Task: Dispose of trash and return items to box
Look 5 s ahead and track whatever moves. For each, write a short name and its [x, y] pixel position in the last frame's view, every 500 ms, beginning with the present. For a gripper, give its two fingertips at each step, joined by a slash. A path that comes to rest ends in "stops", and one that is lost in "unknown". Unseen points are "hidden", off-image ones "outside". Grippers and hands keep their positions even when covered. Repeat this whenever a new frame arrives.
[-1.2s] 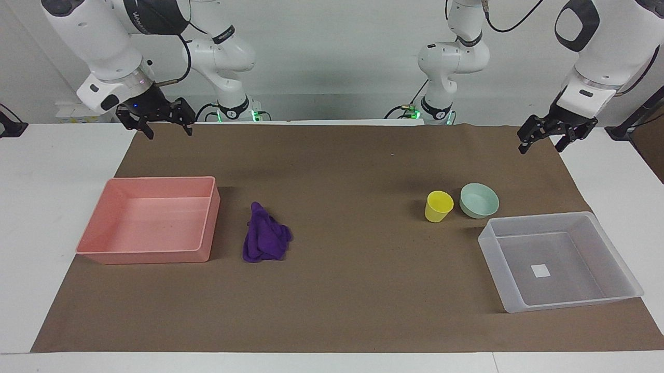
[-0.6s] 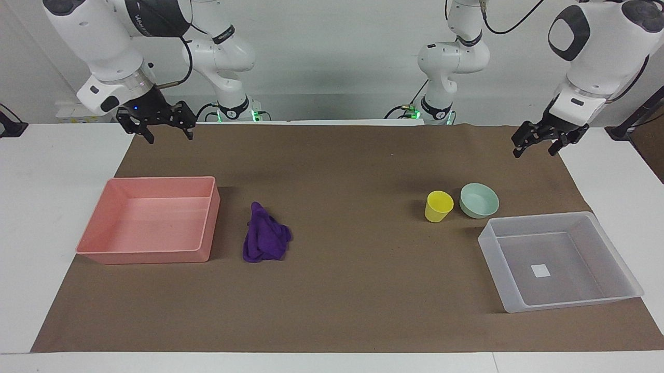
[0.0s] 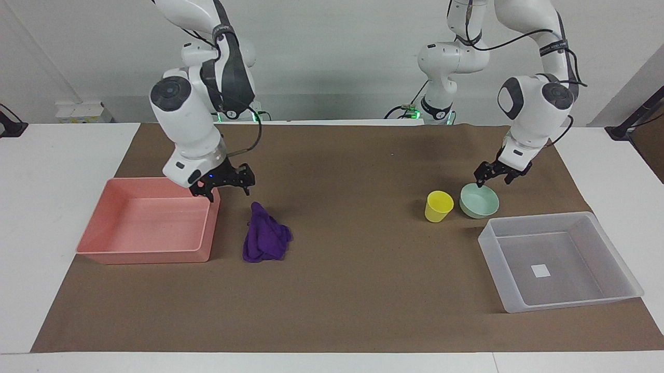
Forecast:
purple cloth: [267, 234] [267, 234] [267, 238] [264, 236] [237, 204] [180, 182] [161, 192] [168, 207] [175, 215] stops
pale green bowl: [479, 200] [476, 201] [483, 192] [520, 187] [539, 244] [537, 263] stops
yellow cup: [439, 206] [439, 206] [439, 206] [439, 206] [439, 206] [439, 206] [439, 206] [439, 206] [439, 206] [444, 207] [506, 214]
robot's left gripper: [481, 186]/[507, 182] [480, 202]/[491, 201] [497, 192]/[498, 192] [536, 184]/[537, 184] [559, 247]/[560, 247] [544, 260]/[550, 257] [559, 229]/[585, 220] [462, 190]/[488, 184] [443, 198]/[462, 192] [451, 206]/[452, 205] [505, 205]/[506, 205]
robot's right gripper: [213, 199]/[246, 193] [241, 231]/[271, 224] [257, 241]/[273, 237] [260, 232]/[264, 231] [235, 198]/[240, 197] [174, 174]/[179, 173] [149, 185]/[153, 185] [164, 208]/[168, 208] [157, 210]/[179, 207] [172, 198]/[204, 193] [177, 178]/[210, 173]

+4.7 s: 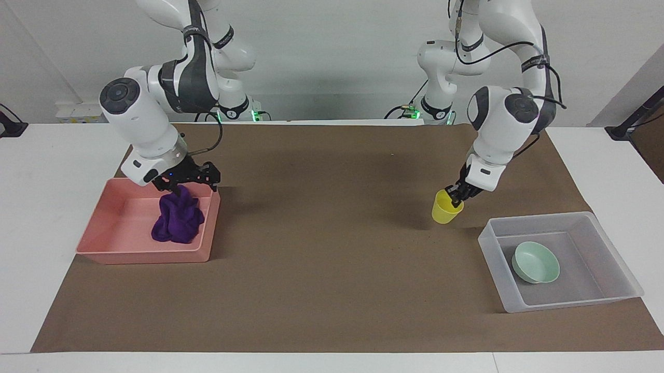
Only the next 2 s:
yellow cup: [447, 207] [531, 217] [533, 237] [535, 253] [538, 253]
robot's left gripper: [457, 205]/[458, 205] [547, 214]/[548, 213] [550, 246]/[550, 246] [551, 248]/[564, 242] [543, 155]/[575, 149]
robot's right gripper: [181, 194]/[214, 189] [169, 166]/[204, 162] [161, 141]/[197, 137] [160, 132]/[196, 127] [161, 132]/[197, 126]

